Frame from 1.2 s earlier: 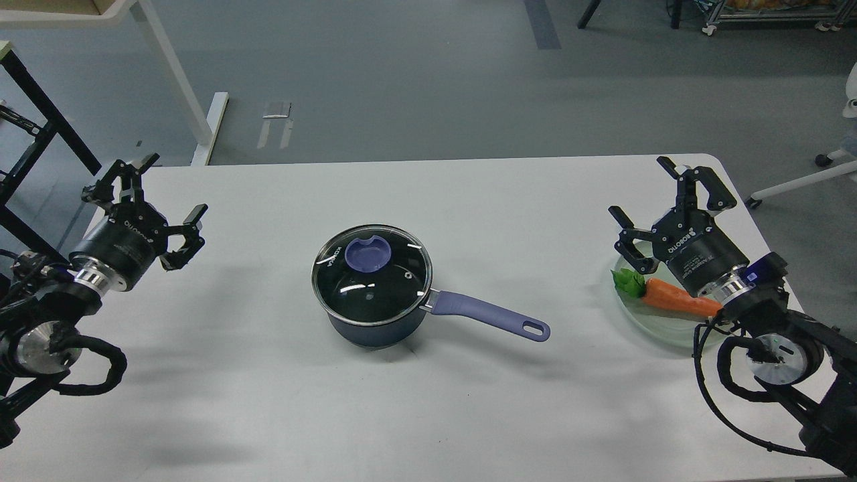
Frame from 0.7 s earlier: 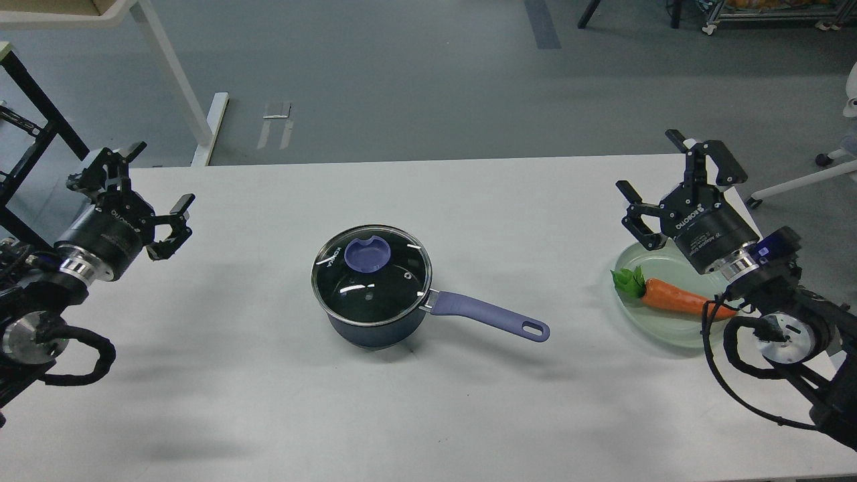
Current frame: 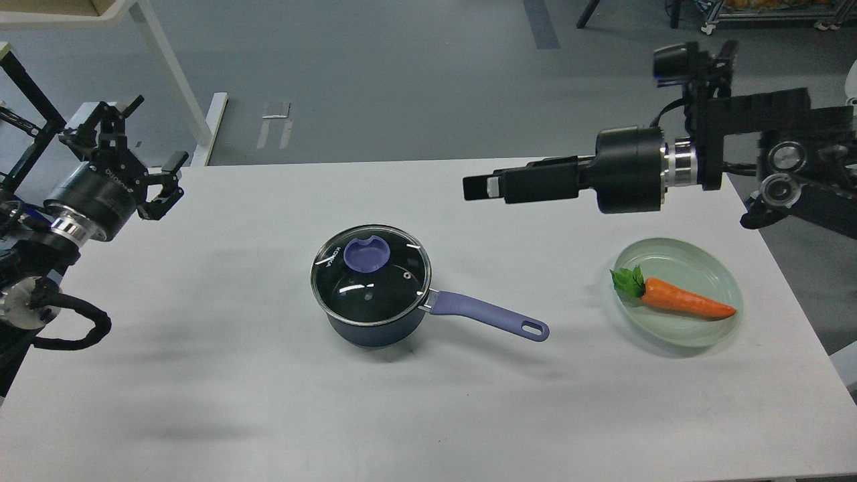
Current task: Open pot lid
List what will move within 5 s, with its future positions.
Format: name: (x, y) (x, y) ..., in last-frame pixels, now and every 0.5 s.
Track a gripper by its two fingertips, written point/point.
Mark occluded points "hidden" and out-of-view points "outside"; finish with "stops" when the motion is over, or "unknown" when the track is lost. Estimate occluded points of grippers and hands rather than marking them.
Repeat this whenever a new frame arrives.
robot's left gripper: (132, 98)/(176, 150) (137, 90)/(181, 143) (145, 87)/(190, 141) (145, 87)/(191, 140) (147, 86)/(192, 140) (288, 105)/(276, 133) (364, 237)/(334, 191) (373, 275)/(348, 226) (366, 279)/(340, 232) (362, 281)/(335, 236) (368, 272)/(351, 244)
robot's right gripper: (468, 188)/(495, 181) (492, 327)/(508, 278) (497, 343)/(510, 307) (488, 338)/(497, 313) (488, 334)/(494, 319) (490, 329)/(496, 314) (487, 329)/(493, 314) (479, 328)/(485, 313) stops

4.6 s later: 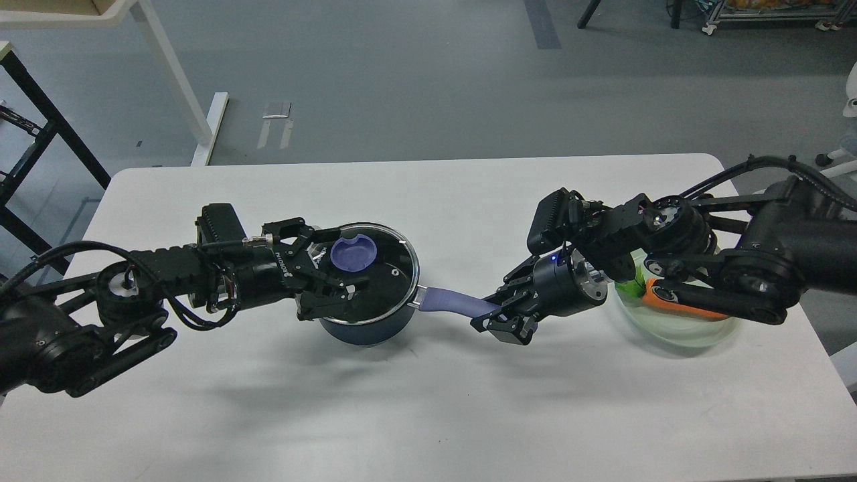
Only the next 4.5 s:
glass lid with purple knob: (359, 273) (359, 273) (301, 265) (243, 256) (204, 284) (192, 312) (199, 318) stops
robot's left gripper: (365, 280)/(339, 236) (368, 269)/(357, 250) (366, 257)/(356, 238) (254, 216)/(239, 198) (195, 279)/(179, 263) (198, 304)/(180, 288) (207, 315)/(174, 287) (200, 270)/(157, 250) (141, 139)/(129, 178) (134, 110)/(133, 156)
robot's right gripper: (476, 327)/(482, 310) (476, 327)/(482, 310) (476, 327)/(482, 310) (476, 327)/(482, 311) (476, 326)/(482, 309) (475, 326)/(481, 309) (475, 326)/(481, 309) (475, 326)/(481, 308) (475, 337)/(490, 297) (451, 223)/(482, 201)

